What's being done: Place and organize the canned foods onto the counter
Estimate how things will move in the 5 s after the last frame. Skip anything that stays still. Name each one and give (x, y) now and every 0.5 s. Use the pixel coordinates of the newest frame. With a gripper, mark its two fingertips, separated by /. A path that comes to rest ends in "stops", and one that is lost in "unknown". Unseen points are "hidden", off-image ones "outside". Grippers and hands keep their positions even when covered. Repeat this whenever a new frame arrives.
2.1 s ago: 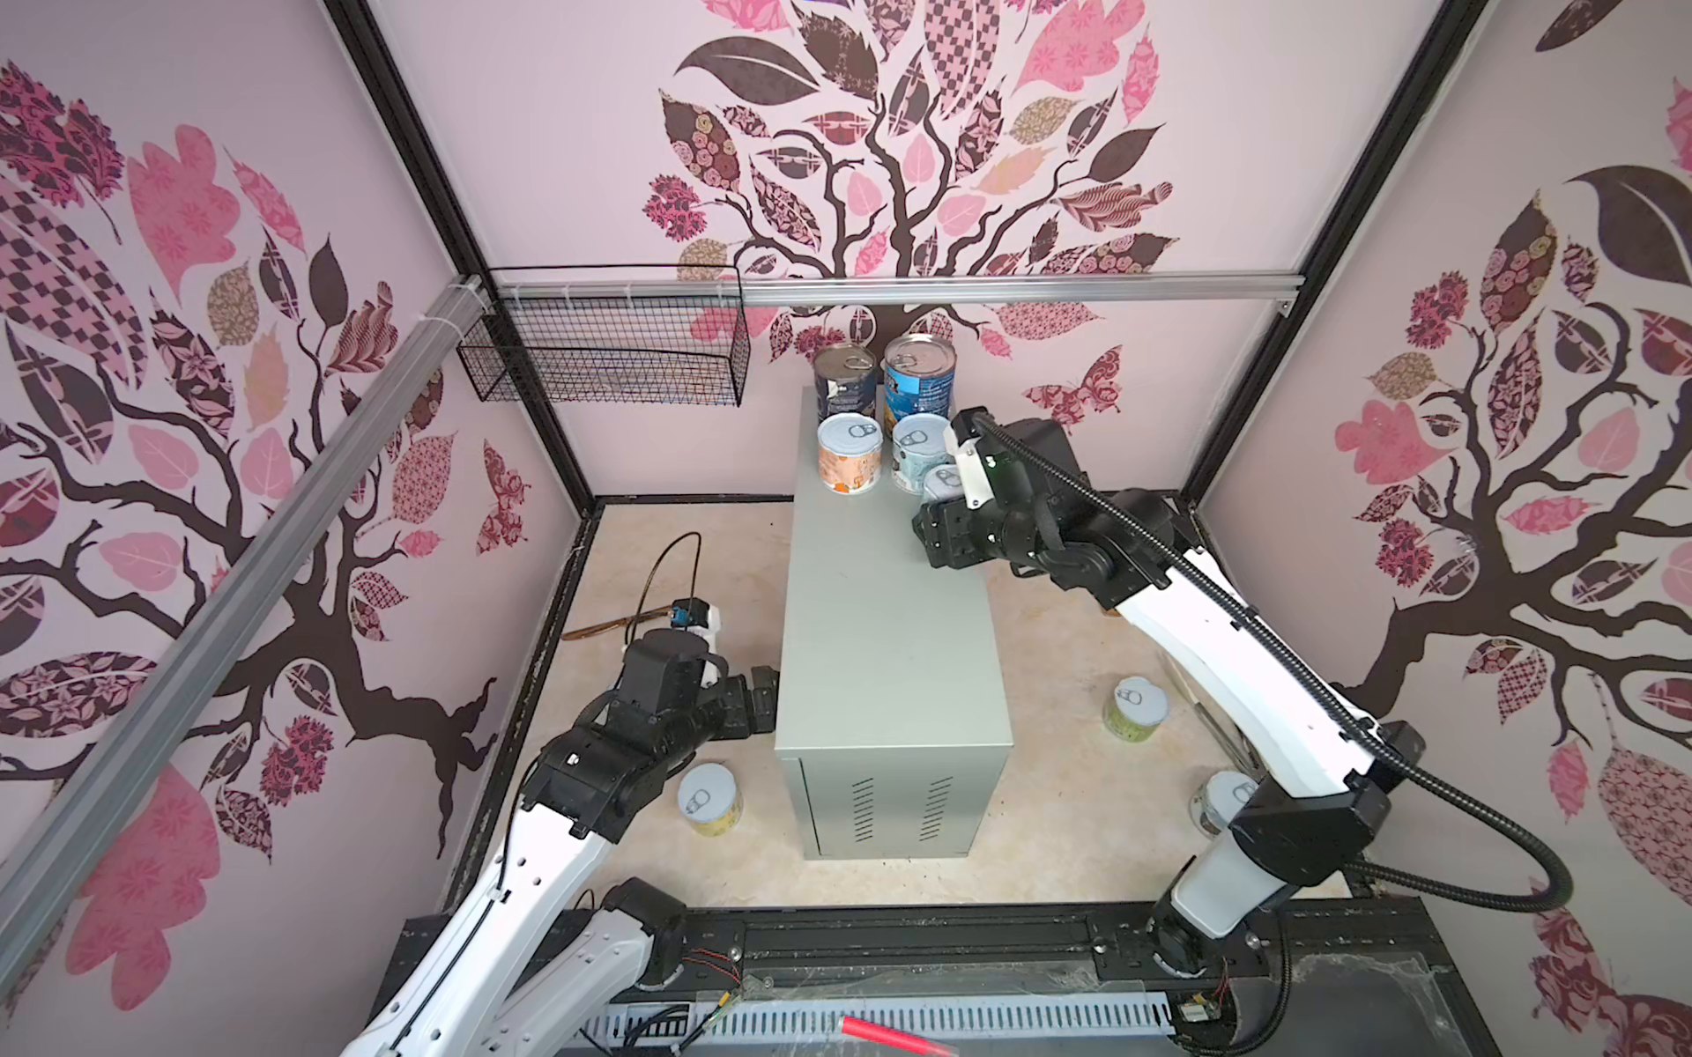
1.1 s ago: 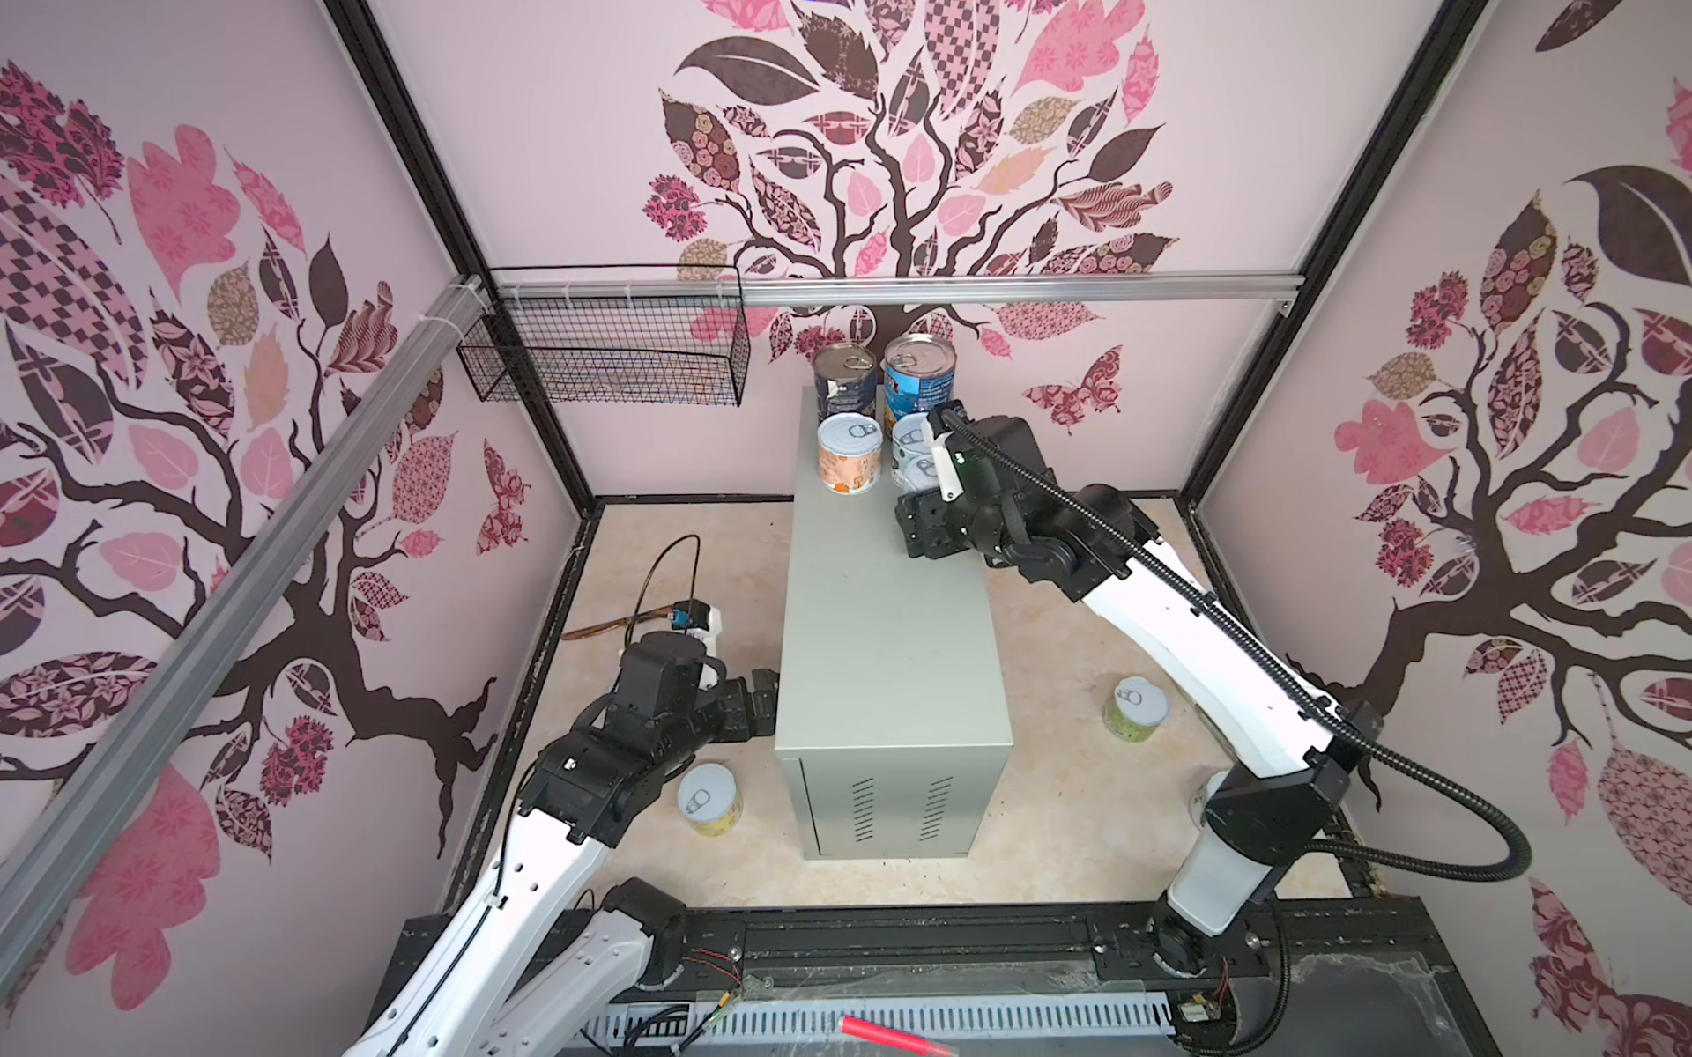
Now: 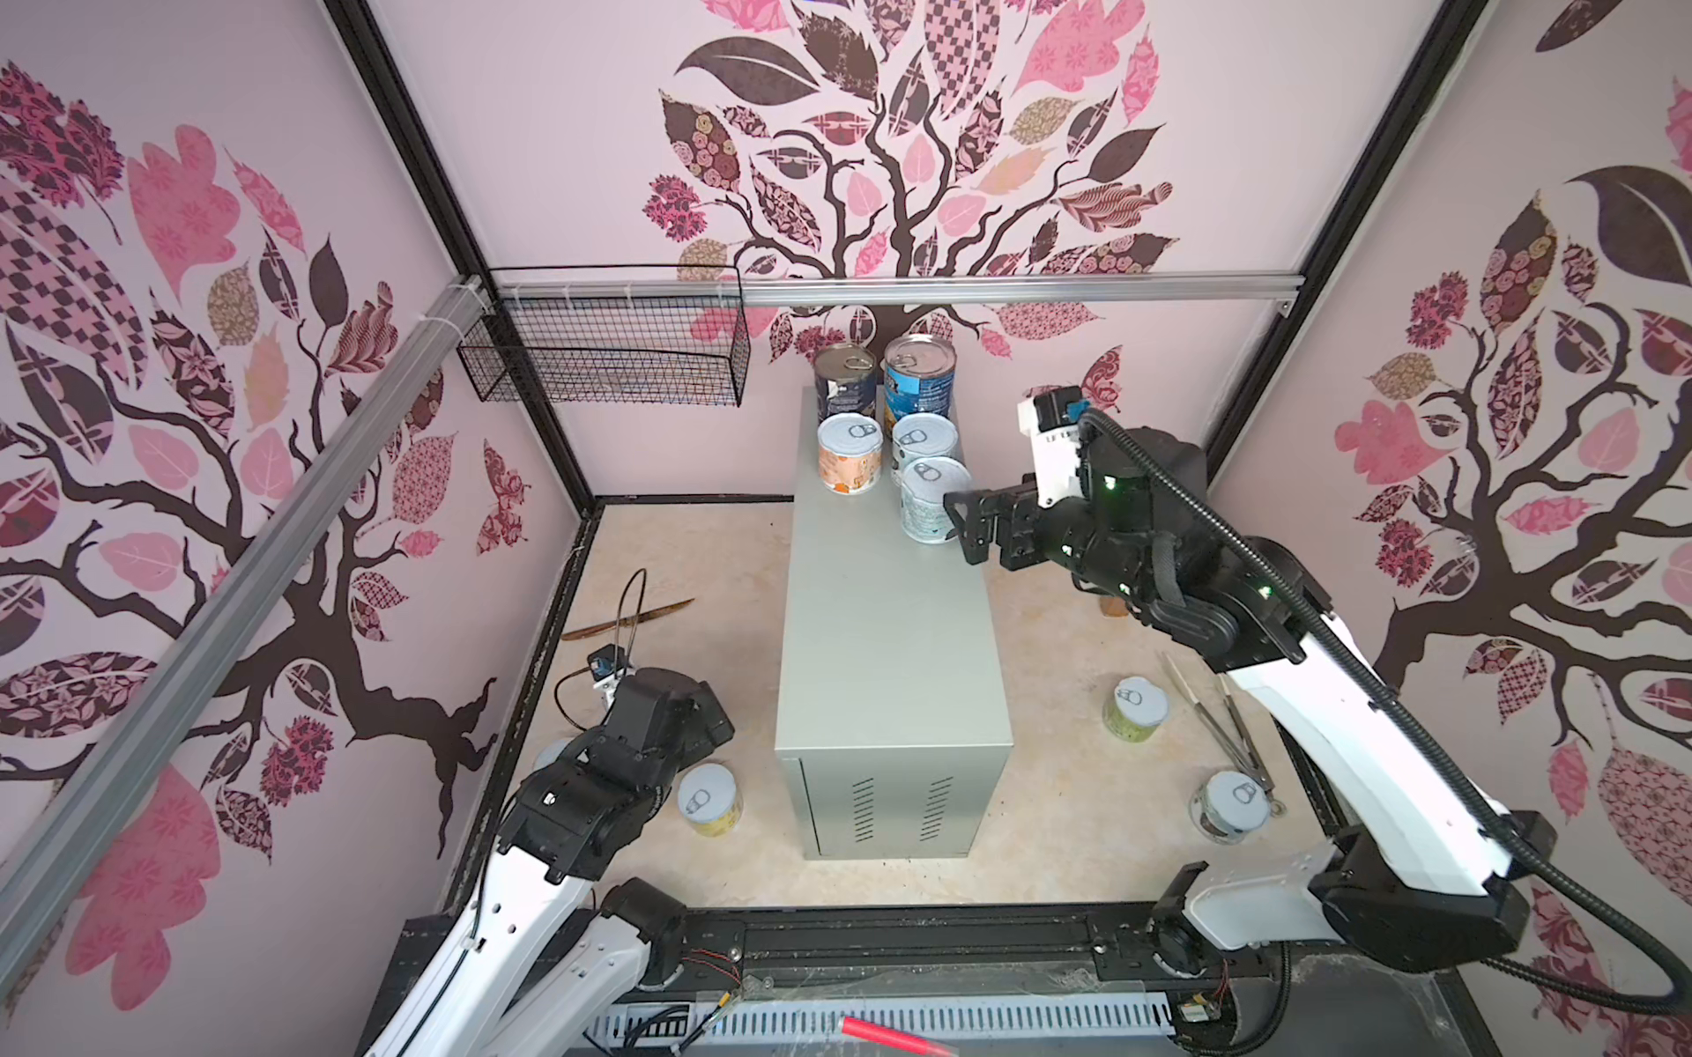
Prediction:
robot's left gripper: (642, 735)/(713, 699) (659, 783)/(728, 745) (674, 805)/(742, 769) (678, 826)/(742, 784) (681, 814)/(741, 774) (682, 805)/(738, 769) (689, 799)/(735, 769) (693, 797)/(742, 771) (694, 751)/(748, 733) (677, 705)/(739, 695) (681, 669)/(747, 677)
robot's right gripper: (945, 500)/(1021, 481) (1028, 572)/(1102, 556) (1047, 616)/(1117, 602) (1034, 634)/(1101, 617) (1051, 662)/(1113, 651) (1062, 650)/(1127, 644) (1054, 643)/(1119, 636) (1048, 649)/(1114, 642) (1052, 655)/(1118, 646) stops

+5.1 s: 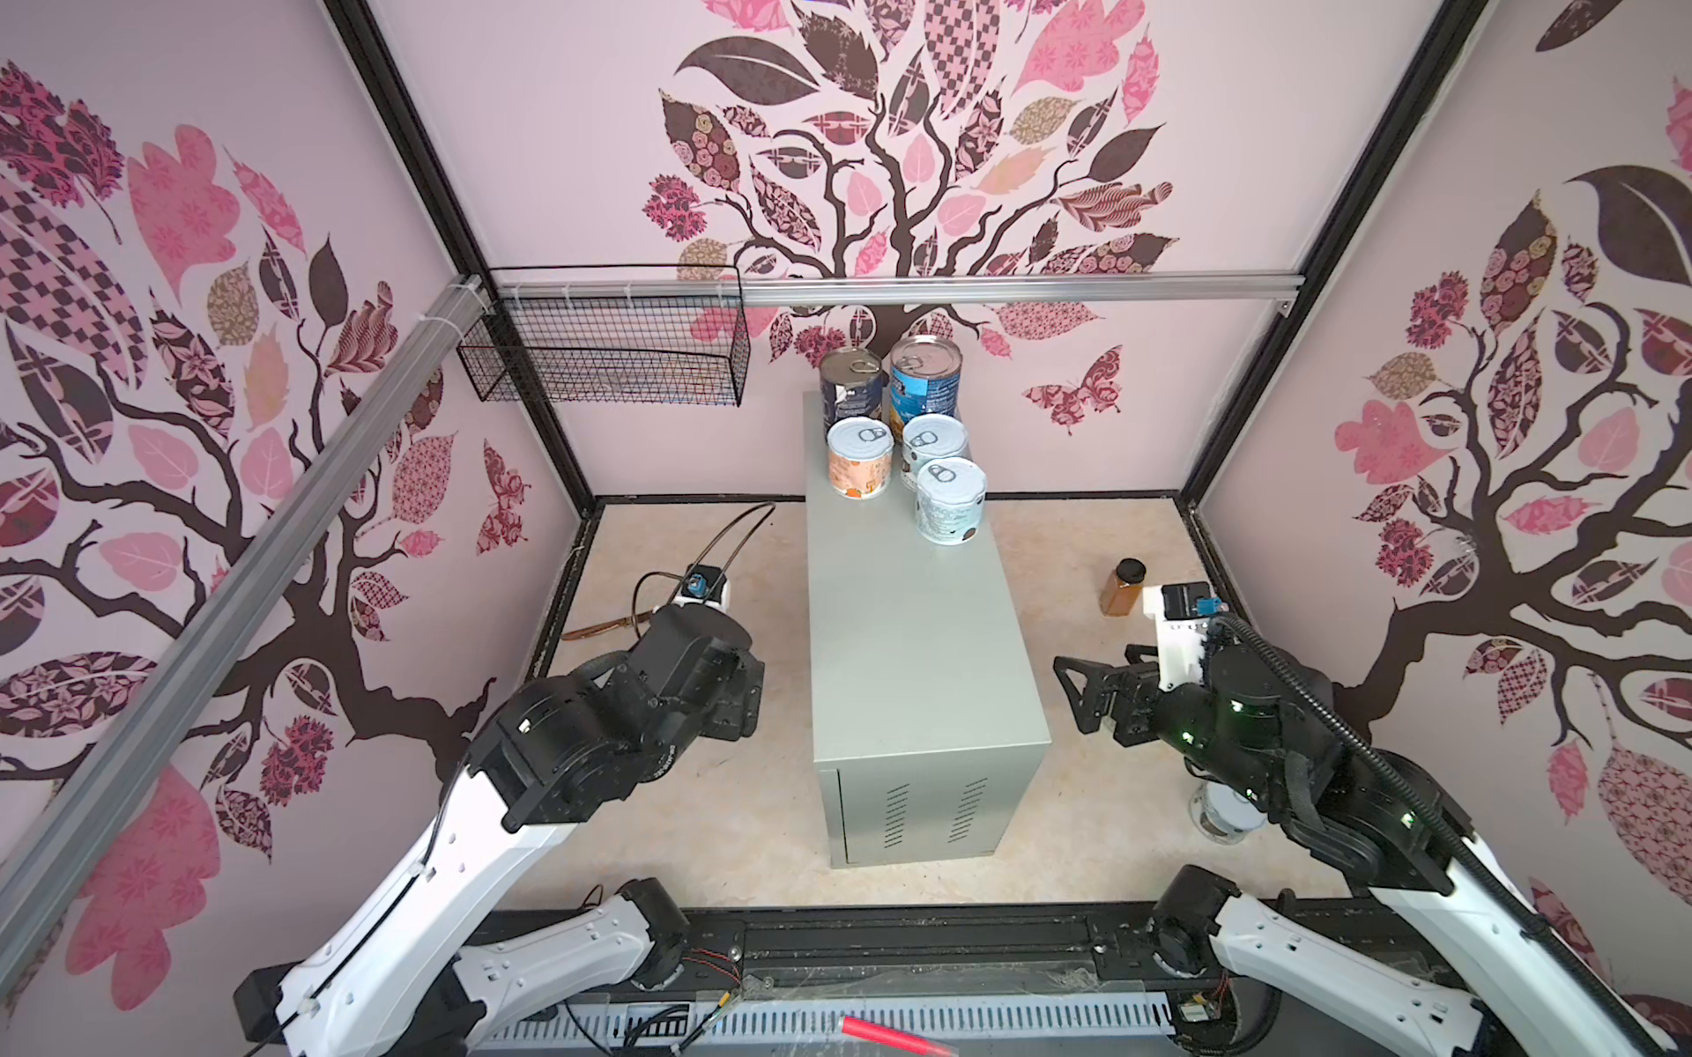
yellow can: hidden (764, 597) (824, 553) (855, 529) (865, 518) (865, 524) (864, 529) (864, 531) (872, 525) (880, 515) (882, 506)
robot's left gripper: (685, 658)/(753, 670) (725, 588)/(793, 611) (793, 557)/(855, 587) (825, 544)/(883, 570) (837, 523)/(894, 545) (828, 512)/(901, 539) (800, 518)/(864, 541) (812, 573)/(840, 583) (834, 556)/(864, 564) (848, 541)/(881, 548) (832, 535)/(879, 544)

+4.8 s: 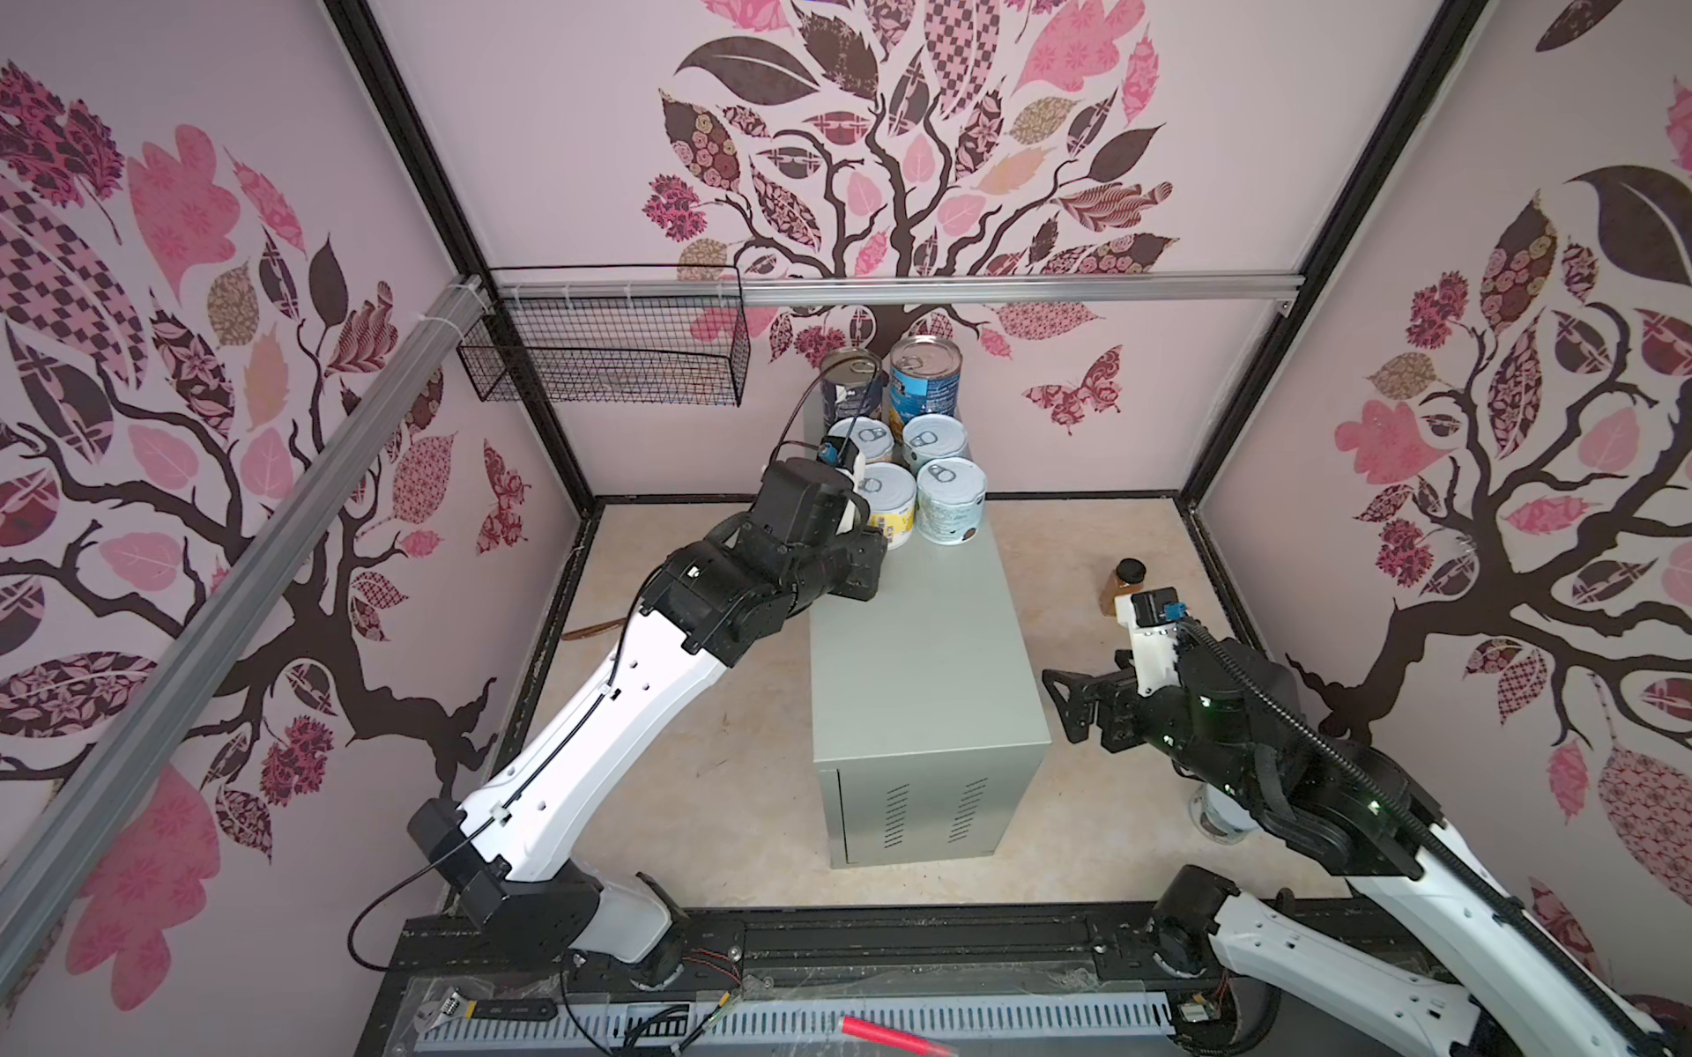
robot's left gripper: (842, 535)/(880, 543) (783, 534)/(854, 548) (714, 591)/(797, 603) (687, 681)/(763, 677) (687, 720)/(759, 706) (693, 716)/(763, 704) stops
robot's right gripper: (1042, 675)/(1112, 656) (1044, 659)/(1119, 643) (1076, 643)/(1156, 645) (1085, 681)/(1159, 703) (1090, 710)/(1156, 744) (1096, 706)/(1158, 747) (1100, 696)/(1157, 739) (1100, 676)/(1154, 719) (1103, 682)/(1146, 714) (1089, 677)/(1133, 704) (1084, 661)/(1133, 682)

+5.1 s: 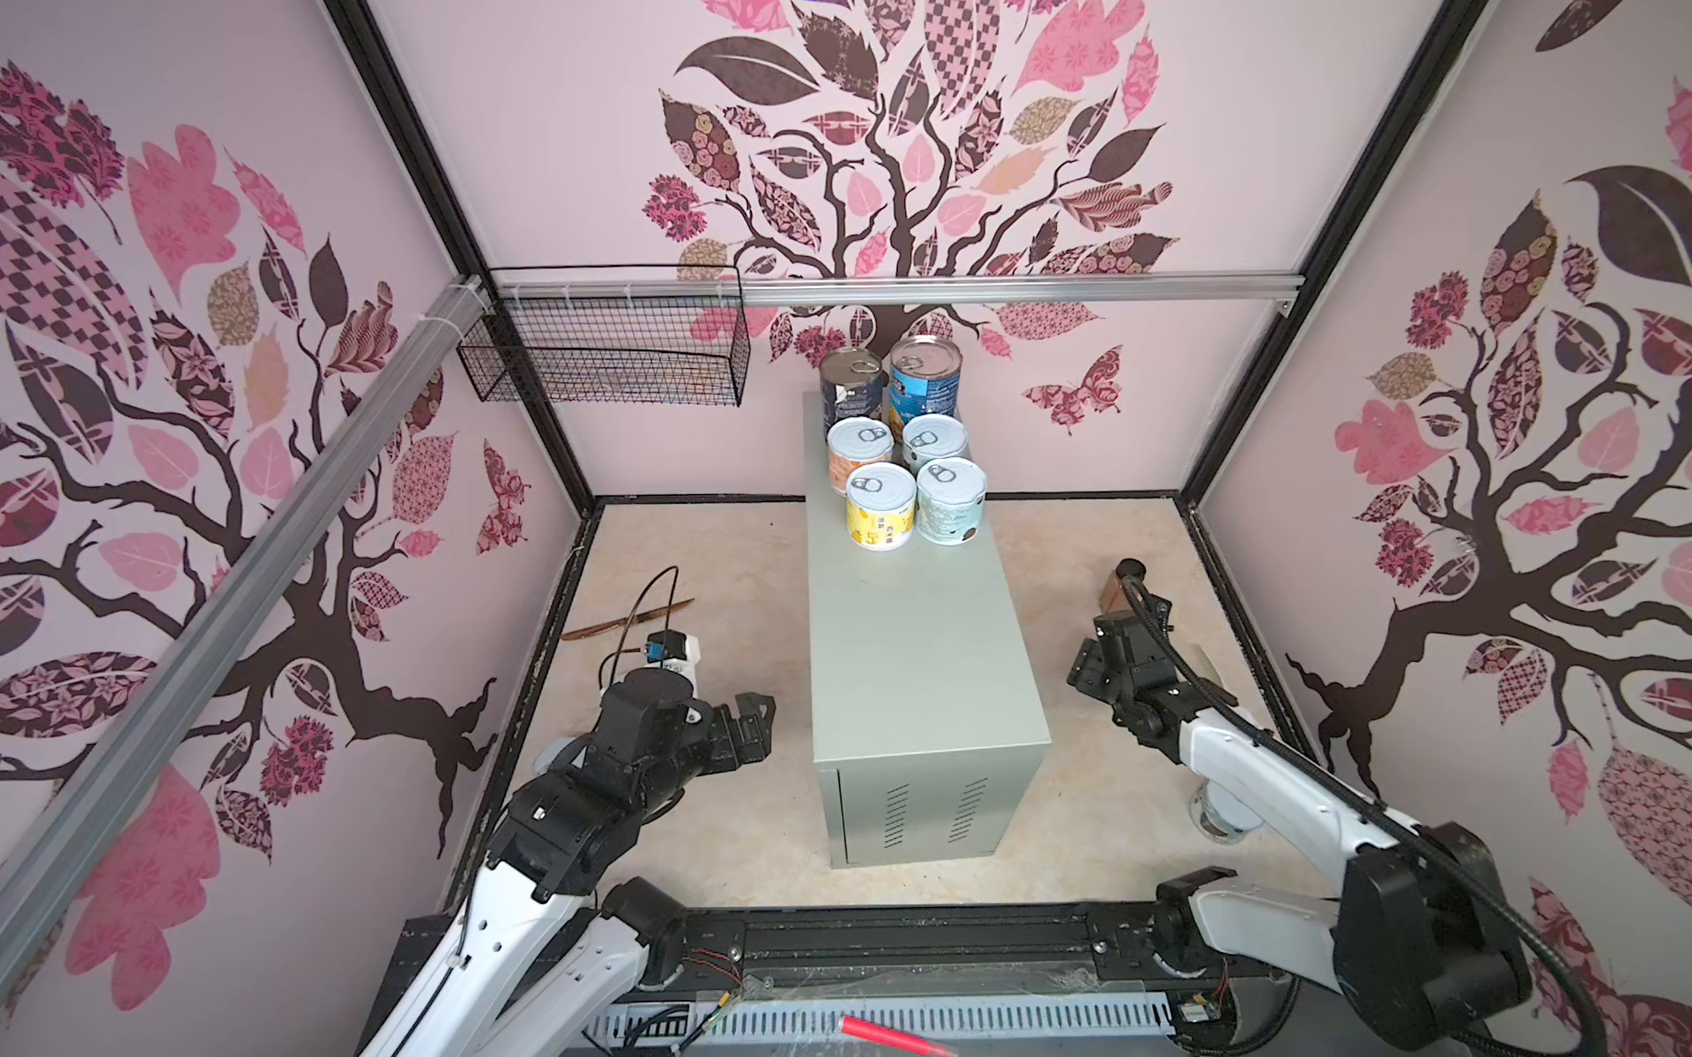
green can: hidden (1122, 633) (1130, 610) (1113, 588) (1051, 572) (998, 565) (970, 558) stops
robot's right gripper: (1087, 656)/(1137, 677) (1085, 634)/(1138, 649) (1092, 614)/(1144, 620) (1064, 606)/(1118, 597) (1020, 588)/(1074, 567) (964, 590)/(1018, 563) (937, 582)/(991, 555) (927, 572)/(981, 545) (924, 570)/(980, 542) (912, 573)/(982, 538) (977, 569)/(1052, 537)

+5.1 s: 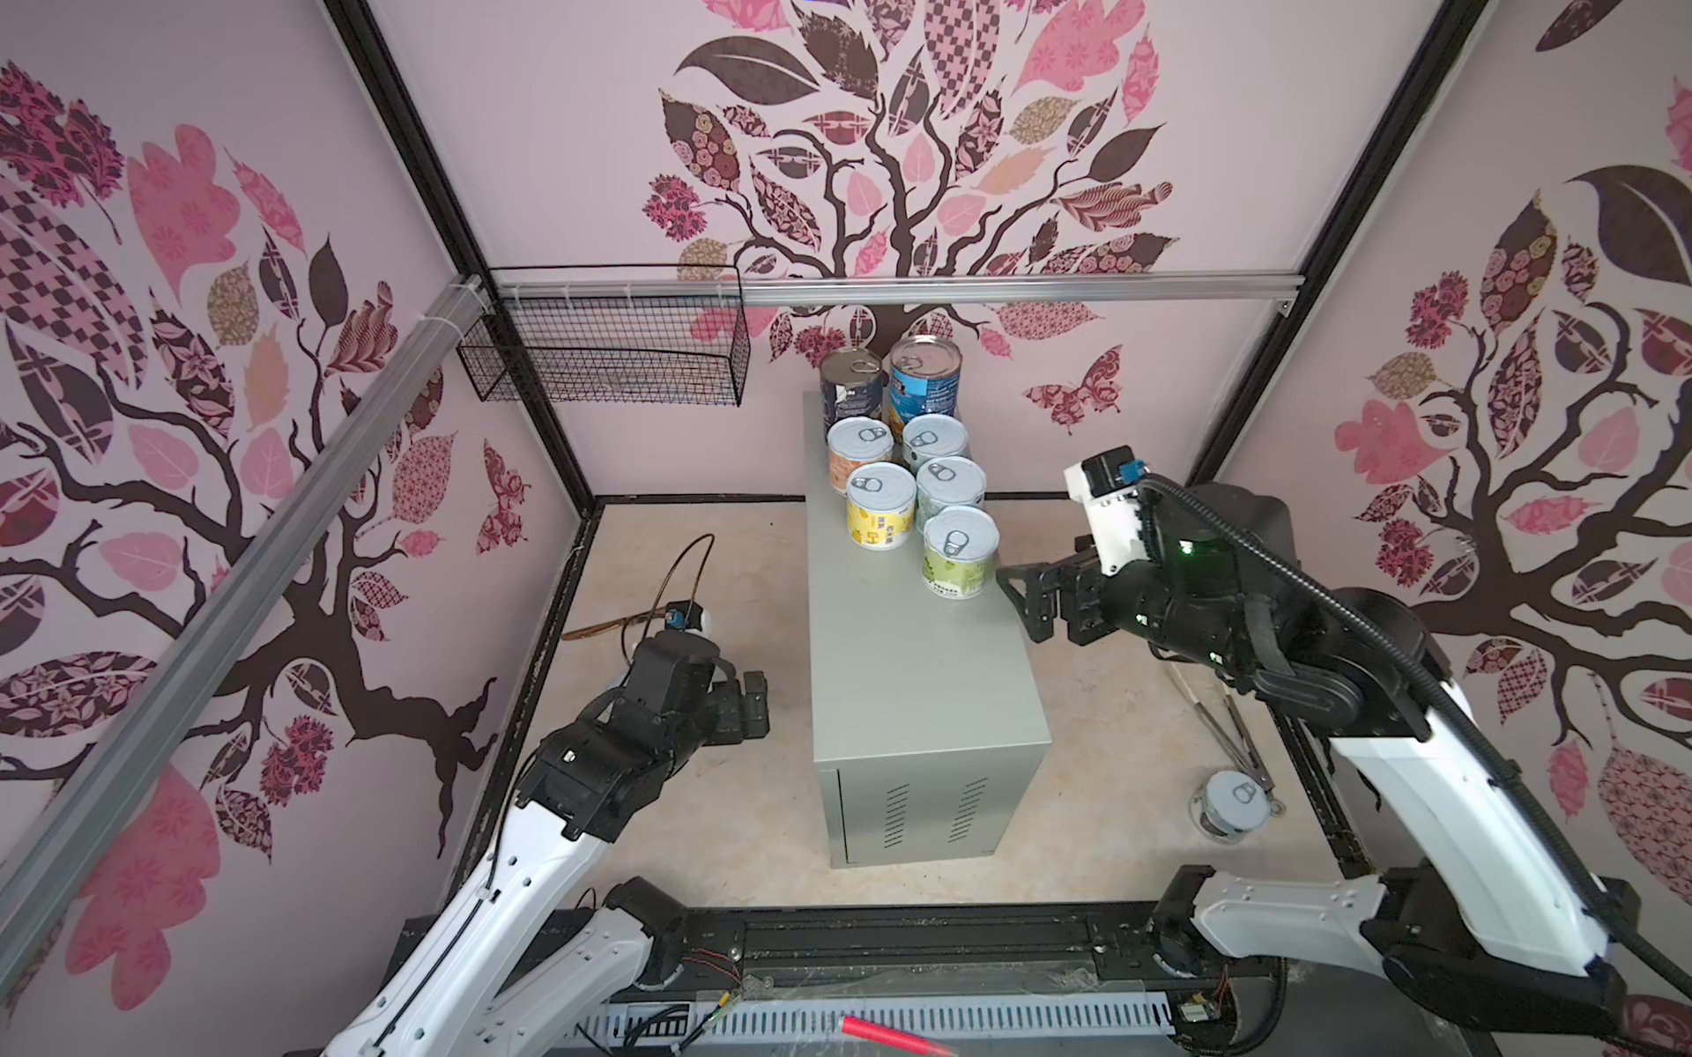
pink can: hidden hidden hidden hidden (632, 703) (645, 704) (674, 708) (698, 713) hidden hidden hidden
robot's left gripper: (687, 689)/(763, 686) (629, 680)/(705, 651) (598, 692)/(665, 648) (581, 708)/(640, 663) (576, 693)/(634, 657) (601, 685)/(646, 656) (642, 695)/(687, 671) (668, 728)/(725, 700) (672, 731)/(730, 698) stops
robot's right gripper: (997, 574)/(1073, 544) (1072, 628)/(1150, 619) (1078, 672)/(1143, 694) (1037, 707)/(1088, 730) (1020, 712)/(1067, 730) (1015, 712)/(1061, 730) (1015, 712)/(1061, 730) (1013, 714)/(1059, 730) stops

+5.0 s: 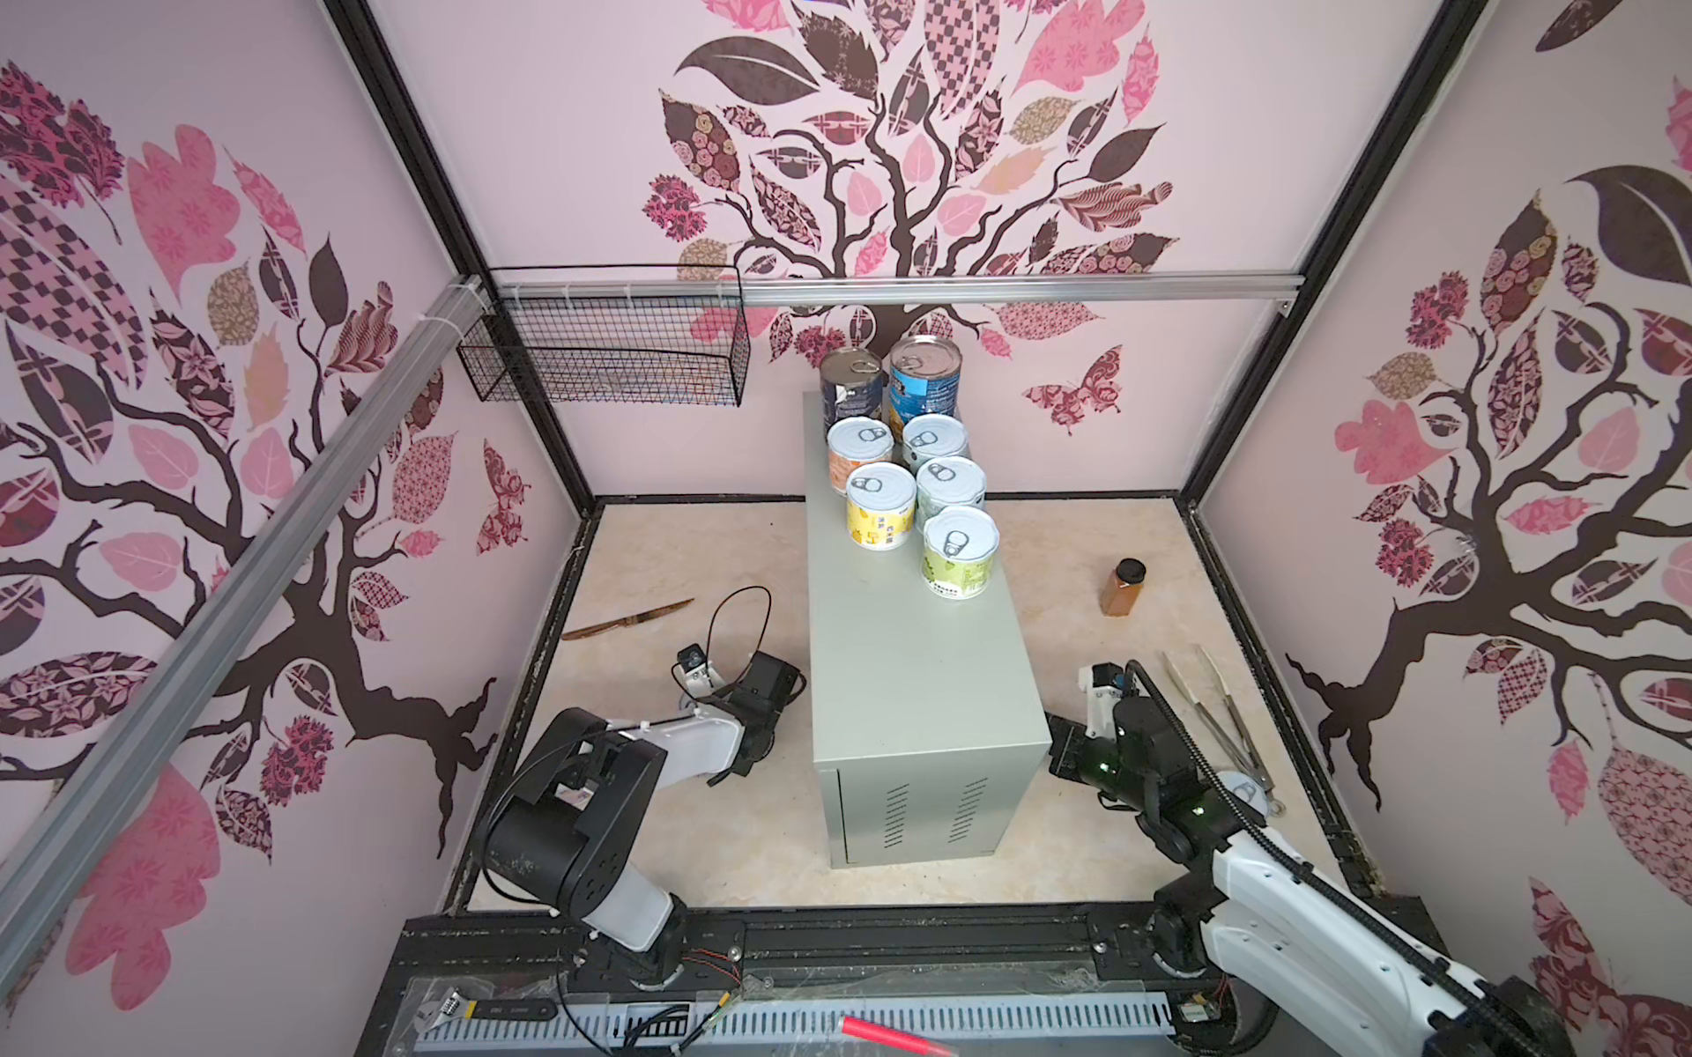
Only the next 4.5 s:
pink can: hidden hidden hidden hidden hidden hidden (802, 572) (847, 564) (886, 556) (888, 555)
robot's left gripper: (684, 725)/(731, 698) (687, 722)/(731, 698) (696, 702)/(745, 684) (687, 668)/(742, 654) (672, 624)/(735, 623) (691, 576)/(756, 589) (778, 567)/(838, 593) (829, 557)/(887, 588) (853, 541)/(910, 571) (855, 539)/(912, 571)
robot's right gripper: (1006, 723)/(1051, 735) (1007, 722)/(1053, 735) (1011, 713)/(1060, 724) (1020, 704)/(1073, 716) (1033, 688)/(1090, 700) (1044, 685)/(1102, 697) (1039, 687)/(1098, 699) (1033, 681)/(1092, 690) stops

